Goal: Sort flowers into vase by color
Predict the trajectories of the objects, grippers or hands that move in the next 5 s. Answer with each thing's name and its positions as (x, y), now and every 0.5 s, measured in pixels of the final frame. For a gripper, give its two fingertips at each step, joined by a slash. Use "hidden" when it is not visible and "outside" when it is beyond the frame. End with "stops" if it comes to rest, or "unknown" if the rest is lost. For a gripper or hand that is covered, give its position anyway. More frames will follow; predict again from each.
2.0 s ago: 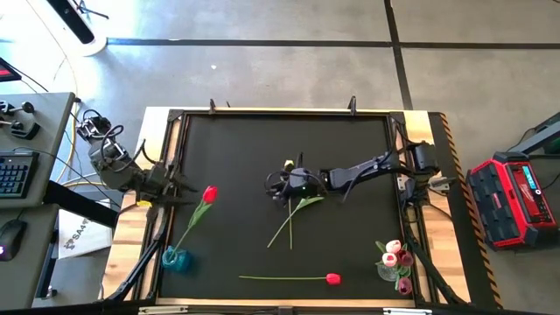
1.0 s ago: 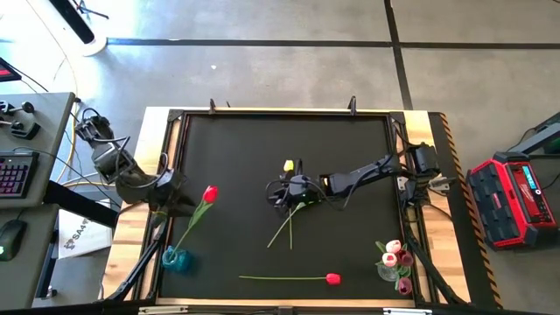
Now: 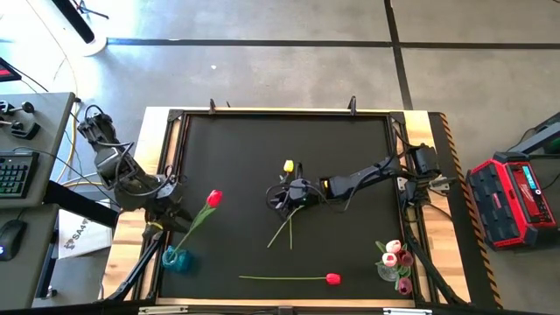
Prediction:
red tulip with leaves: (199, 220) (200, 219) (197, 222) (189, 237) (183, 245) (177, 254) (172, 258) (169, 256) (166, 254) (168, 252) (171, 249)
left gripper: (193, 221)/(187, 232) (198, 221)/(194, 231) (196, 226)/(193, 230) (186, 233)/(182, 237) (180, 241)/(176, 245) (173, 249)/(170, 253) (170, 253)/(166, 257) (170, 251)/(166, 256) stops
right gripper: (272, 201)/(282, 216) (272, 201)/(282, 216) (272, 201)/(282, 216) (271, 201)/(280, 216) (266, 202)/(272, 215) (262, 203)/(263, 213) (253, 204)/(252, 214) (237, 205)/(238, 217) (222, 206)/(223, 220) stops

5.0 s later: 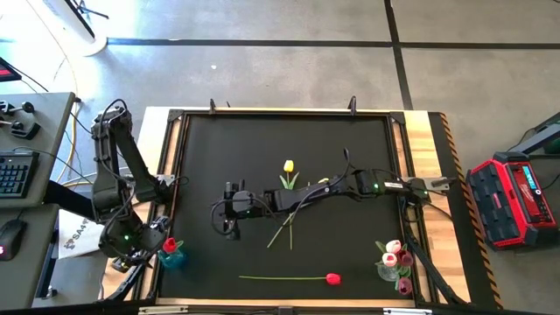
red tulip with leaves: (171, 249) (181, 244) (177, 235) (169, 237) (173, 250) (172, 246) (175, 241) (184, 236) (190, 230) (179, 228) (177, 232)
left gripper: (171, 247)/(167, 253) (174, 248)/(166, 257) (177, 247)/(169, 254) (173, 244)/(168, 254) (172, 247)/(167, 257) (172, 247)/(167, 259) (174, 247)/(170, 260) (177, 247)/(173, 262) (180, 246)/(174, 262) (177, 245)/(171, 262) (176, 247)/(167, 262)
right gripper: (220, 204)/(221, 219) (218, 204)/(220, 219) (216, 208)/(219, 225) (217, 213)/(220, 227) (217, 213)/(220, 227) (217, 213)/(220, 227) (217, 213)/(220, 228) (219, 215)/(220, 231) (218, 216)/(219, 234) (214, 219)/(214, 238) (207, 221)/(207, 242)

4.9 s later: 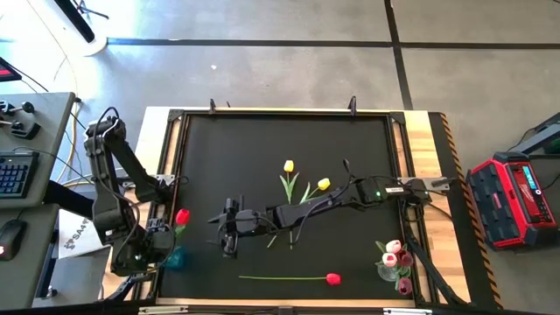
teal vase: (173, 258) (172, 257) (172, 257) (172, 257) (171, 257) (171, 257) (171, 257) (170, 258) (169, 259) (187, 249) (207, 239)
red tulip with leaves: (178, 232) (172, 232) (172, 235) (172, 239) (172, 242) (172, 242) (172, 242) (171, 244) (171, 251) (193, 237) (218, 218)
left gripper: (177, 247)/(168, 262) (174, 248)/(165, 262) (174, 248)/(165, 262) (175, 248)/(165, 262) (175, 248)/(165, 263) (175, 248)/(165, 263) (175, 248)/(165, 263) (175, 248)/(164, 264) (173, 250)/(164, 265) (191, 240)/(182, 256) (211, 230)/(202, 246)
right gripper: (207, 221)/(207, 242) (207, 220)/(207, 242) (215, 226)/(212, 250) (222, 232)/(217, 258) (228, 238)/(221, 266) (228, 240)/(223, 268) (228, 242)/(225, 270) (227, 244)/(227, 273) (227, 247)/(229, 276) (228, 249)/(230, 277) (235, 257)/(242, 283)

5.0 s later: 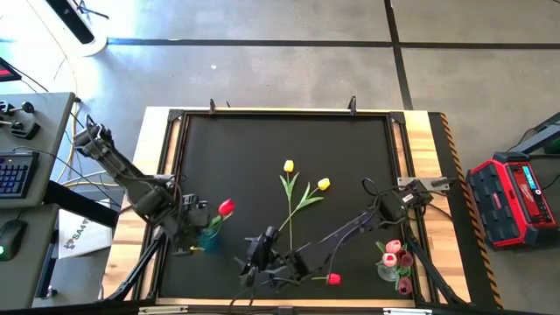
red tulip with leaves: (218, 218) (227, 218) (224, 213) (223, 210) (222, 209) (219, 207) (215, 205) (213, 204) (213, 202) (213, 206) (213, 208)
left gripper: (211, 230)/(202, 246) (213, 229)/(204, 244) (211, 226)/(202, 240) (200, 214)/(196, 229) (191, 215)/(188, 229) (190, 215)/(186, 229) (191, 213)/(187, 227) (194, 209)/(190, 223) (197, 205)/(195, 220) (205, 206)/(203, 220) (211, 210)/(209, 224)
right gripper: (235, 257)/(242, 283) (239, 251)/(242, 278) (238, 248)/(241, 276) (225, 239)/(228, 266) (216, 215)/(216, 240) (207, 210)/(213, 232) (199, 210)/(213, 229) (196, 211)/(217, 228) (196, 207)/(221, 224) (196, 212)/(222, 226) (197, 216)/(220, 227)

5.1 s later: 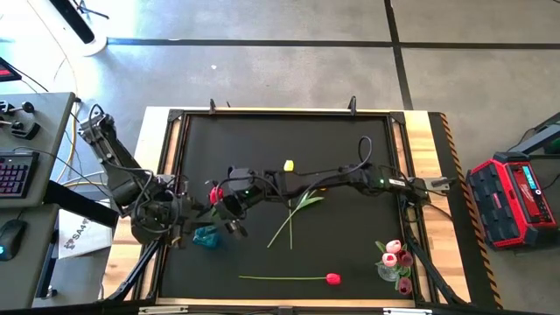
red tulip with leaves: (213, 208) (212, 211) (207, 222) (206, 230) (202, 234) (201, 240) stops
left gripper: (212, 210)/(210, 224) (213, 217)/(212, 222) (209, 221)/(208, 224) (204, 228)/(203, 231) (202, 231)/(199, 235) (198, 230)/(192, 240) (194, 214)/(188, 231) (194, 191)/(190, 207) (187, 171)/(186, 184) (177, 153)/(174, 165) (178, 157)/(176, 169)
right gripper: (197, 216)/(220, 227) (198, 218)/(219, 228) (206, 218)/(217, 231) (206, 220)/(219, 233) (209, 218)/(218, 231) (224, 206)/(226, 220) (245, 193)/(247, 208) (257, 194)/(259, 207) (266, 186)/(268, 199) (264, 208)/(269, 222) (263, 228)/(268, 245)

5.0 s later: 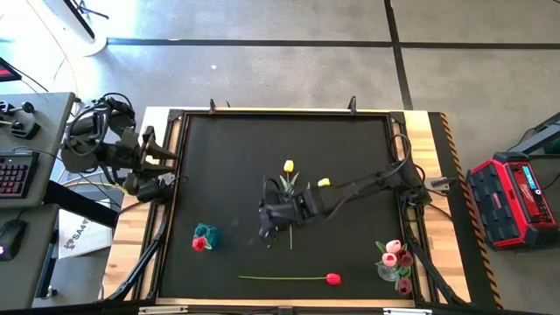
red tulip with bare stem: (296, 278) (296, 278) (296, 278) (296, 278) (296, 278) (296, 278) (296, 278) (293, 275) (286, 265) (276, 248) (259, 209)
left gripper: (178, 157)/(176, 170) (178, 165)/(174, 178) (177, 165)/(173, 179) (179, 159)/(177, 172) (182, 149)/(181, 160) (185, 160)/(184, 171) (191, 165)/(192, 174) (195, 158)/(197, 168) (199, 151)/(200, 162) (199, 149)/(200, 161) (189, 143)/(189, 155)
right gripper: (263, 229)/(268, 247) (251, 215)/(249, 231) (260, 191)/(261, 206) (277, 223)/(283, 238) (301, 259)/(306, 275) (311, 272)/(314, 285) (313, 275)/(314, 282) (311, 275)/(311, 278) (303, 267)/(304, 270) (294, 252)/(296, 254) (275, 216)/(277, 218)

